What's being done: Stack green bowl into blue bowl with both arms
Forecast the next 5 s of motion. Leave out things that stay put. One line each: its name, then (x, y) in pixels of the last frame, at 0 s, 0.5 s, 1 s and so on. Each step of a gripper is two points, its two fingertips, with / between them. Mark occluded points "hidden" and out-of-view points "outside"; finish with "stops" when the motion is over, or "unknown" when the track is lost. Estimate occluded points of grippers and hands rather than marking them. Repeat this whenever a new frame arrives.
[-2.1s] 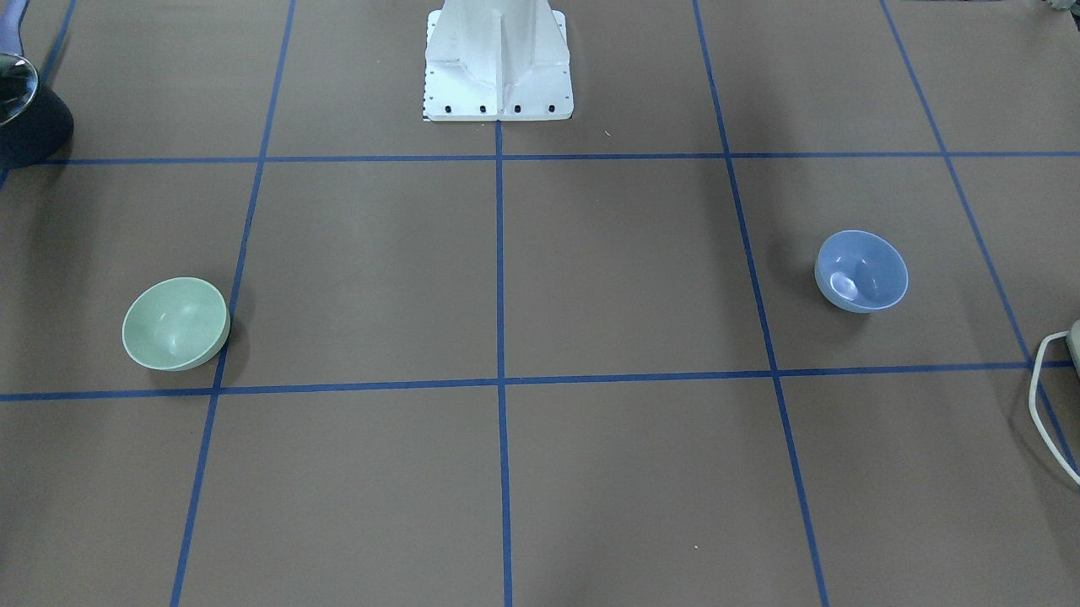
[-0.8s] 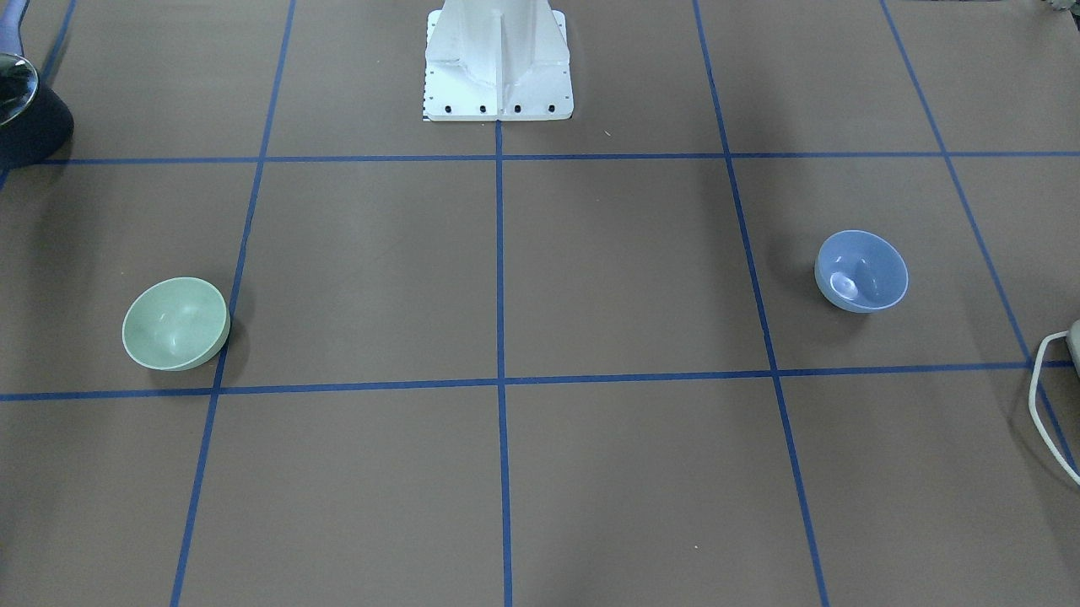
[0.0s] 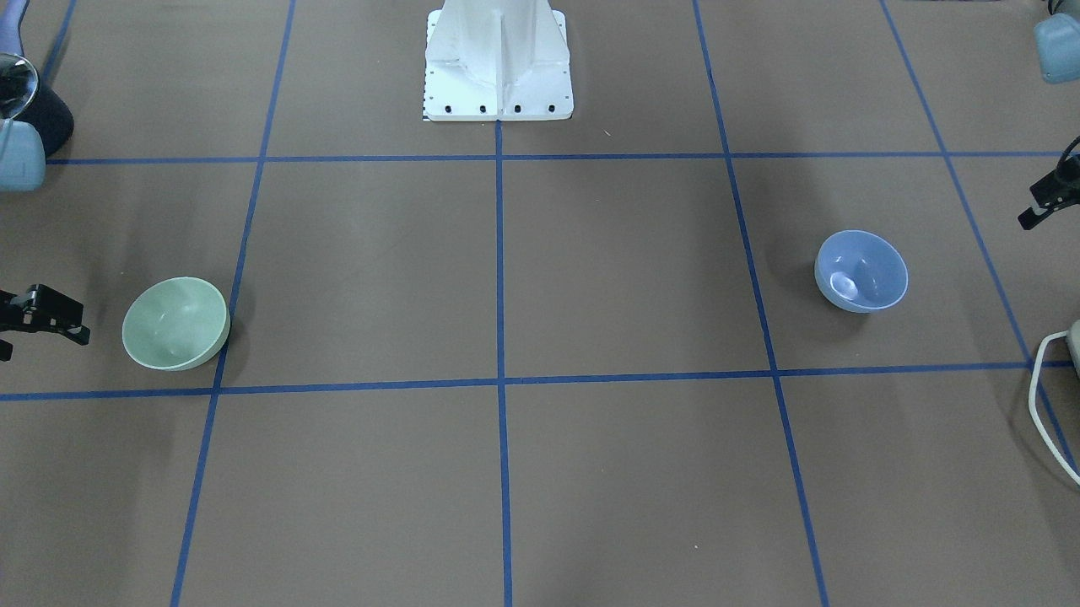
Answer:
green bowl: (175, 324) (175, 324) (175, 324) (175, 324) (175, 324) (175, 324) (175, 324) (183, 325) (206, 330) (228, 335) (284, 319)
blue bowl: (861, 271) (861, 271) (861, 271) (861, 271) (861, 271) (861, 271) (861, 271) (842, 276) (791, 288) (739, 300) (652, 291)
robot's left gripper: outside/(1032, 223) (1026, 260)/(968, 256) (987, 272)/(932, 268) (947, 281)/(892, 278) (932, 291)/(879, 286) (922, 292)/(871, 287) (910, 294)/(872, 290) (892, 294)/(886, 294) (880, 292)/(877, 292) (799, 307)/(797, 306) (636, 298)/(633, 298)
robot's right gripper: (95, 344)/(26, 358) (124, 348)/(58, 363) (140, 342)/(76, 357) (153, 335)/(90, 350) (160, 324)/(99, 339) (169, 321)/(109, 336) (166, 326)/(125, 336) (152, 333)/(147, 334) (161, 340)/(158, 340) (192, 347)/(189, 347) (255, 333)/(252, 333)

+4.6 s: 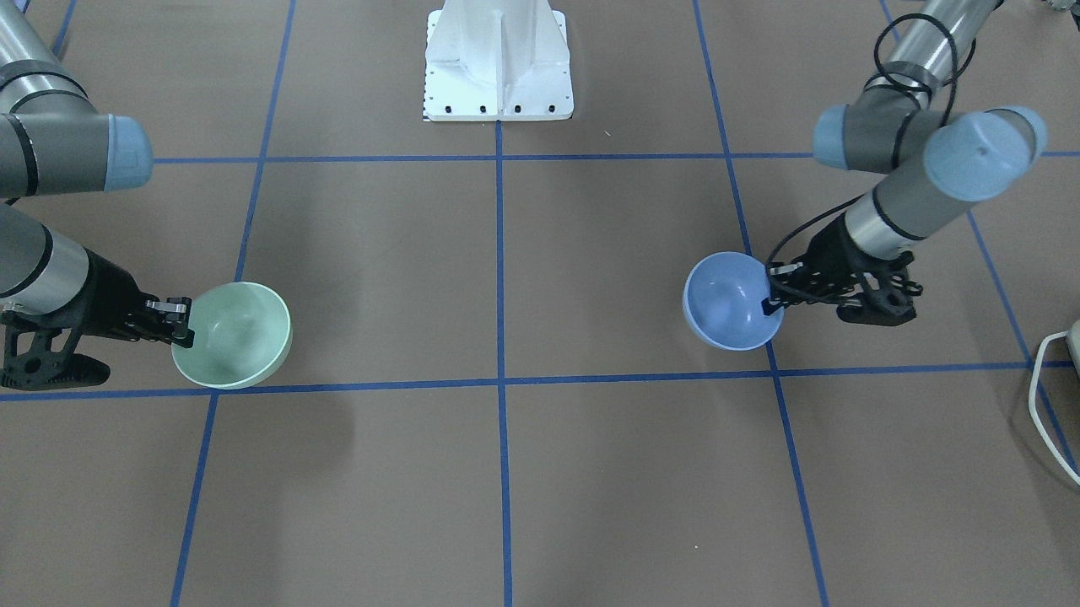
green bowl: (231, 336) (292, 316) (353, 296) (389, 286) (401, 285) (422, 276) (445, 266) (468, 255) (479, 249) (488, 244) (491, 253)
blue bowl: (732, 302) (640, 289) (547, 276) (500, 270) stops
robot's left gripper: (780, 309)/(777, 308) (620, 293)/(617, 293) (559, 274)/(556, 274) (543, 276)/(541, 276) (542, 276)/(539, 276) (545, 276)/(532, 276) (603, 265)/(551, 261) (815, 259)/(753, 247) (1024, 234)/(958, 218) outside/(1022, 189) outside/(1029, 177)
robot's right gripper: (200, 347)/(197, 347) (263, 329)/(260, 329) (321, 308)/(318, 308) (359, 294)/(356, 295) (366, 298)/(363, 298) (365, 299)/(362, 299) (389, 288)/(386, 288) (444, 259)/(442, 259) (457, 247)/(455, 248) (454, 253)/(451, 254) (450, 273)/(448, 273)

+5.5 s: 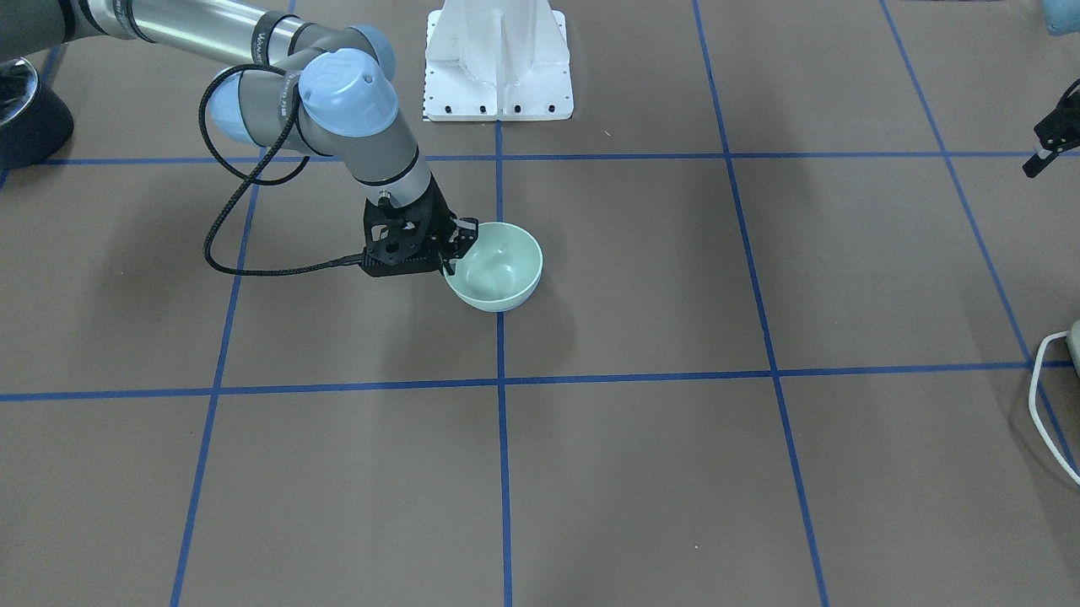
robot's left gripper: outside/(1031, 175) outside/(1032, 176) outside/(1032, 177) outside/(1032, 179) outside/(1032, 180) outside/(1032, 181) outside/(1032, 180) outside/(1031, 180) outside/(1039, 182) outside/(1068, 187) outside
robot's right gripper: (457, 278)/(454, 278) (463, 290)/(460, 290) (466, 284)/(463, 285) (466, 277)/(463, 278) (464, 277)/(461, 278) (462, 275)/(459, 275) (470, 270)/(454, 273) (478, 267)/(425, 276) (335, 339)/(271, 351) (88, 411)/(15, 426) outside

